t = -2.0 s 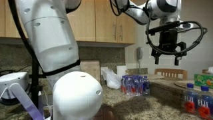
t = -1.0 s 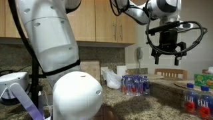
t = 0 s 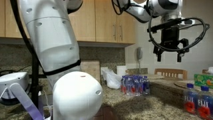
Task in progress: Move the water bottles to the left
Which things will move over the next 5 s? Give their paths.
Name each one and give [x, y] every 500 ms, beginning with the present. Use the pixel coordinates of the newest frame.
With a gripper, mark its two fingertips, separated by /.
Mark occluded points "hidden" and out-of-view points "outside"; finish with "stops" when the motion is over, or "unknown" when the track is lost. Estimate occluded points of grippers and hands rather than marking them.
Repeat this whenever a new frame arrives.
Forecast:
gripper: [178, 63]/[160, 62] [189, 59]/[171, 59] [199, 69]/[181, 68] [197, 69]/[179, 68] [193, 77]/[177, 76] [192, 84]/[176, 81] [190, 87]/[176, 84] [185, 86]/[175, 85] [179, 91]/[176, 91] [183, 87]/[177, 86] [194, 86]/[182, 85]

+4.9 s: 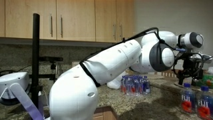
Fiji water bottle: [188, 99] [188, 99] [188, 99] [188, 99] [188, 99] [187, 99] [181, 97] [172, 93] [162, 89] [154, 86] [147, 86]
gripper: [193, 86]/[181, 85] [194, 86]/[182, 84] [200, 87]/[186, 84] [198, 87]/[183, 84] [193, 88]/[183, 85] [190, 88]/[184, 86] [184, 87]/[179, 85] [172, 84]/[168, 83] [164, 79]/[160, 78] [155, 77]/[152, 76] [149, 77]/[146, 77]

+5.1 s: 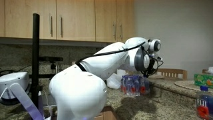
Fiji water bottle: [145, 86] [145, 86] [145, 86] [146, 85] [149, 86] [151, 86] stops
gripper: [147, 78]/[144, 77] [150, 78]/[148, 77] [150, 78]/[148, 77] [151, 77]/[150, 77] [153, 78]/[151, 77] [153, 77]/[151, 77] [154, 77]/[153, 77] [154, 79]/[153, 78] [155, 79]/[153, 78] [156, 78]/[152, 77] [155, 78]/[151, 77]

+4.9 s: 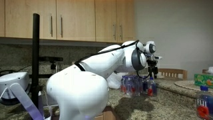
gripper: [155, 78]/[151, 77] [156, 77]/[152, 77] [162, 75]/[155, 74] [170, 76]/[162, 75] [180, 77]/[170, 76] [189, 78]/[176, 78] [199, 83]/[183, 81] [209, 85]/[191, 83] outside/[194, 85] outside/[195, 87] [208, 91]/[197, 89]

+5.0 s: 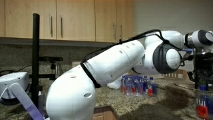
Fiji water bottle: [204, 103] [204, 103] [198, 101] [183, 94] [171, 91] [160, 90] [158, 89] [157, 88] [158, 90] stops
gripper: [208, 91]/[197, 89] [208, 91]/[200, 90] [200, 89]/[193, 88] [185, 82]/[179, 81] [173, 80]/[168, 79] [160, 81]/[157, 80] [156, 80]/[153, 79] [155, 80]/[153, 79] [156, 81]/[154, 81] [160, 81]/[157, 81] [159, 81]/[155, 80]

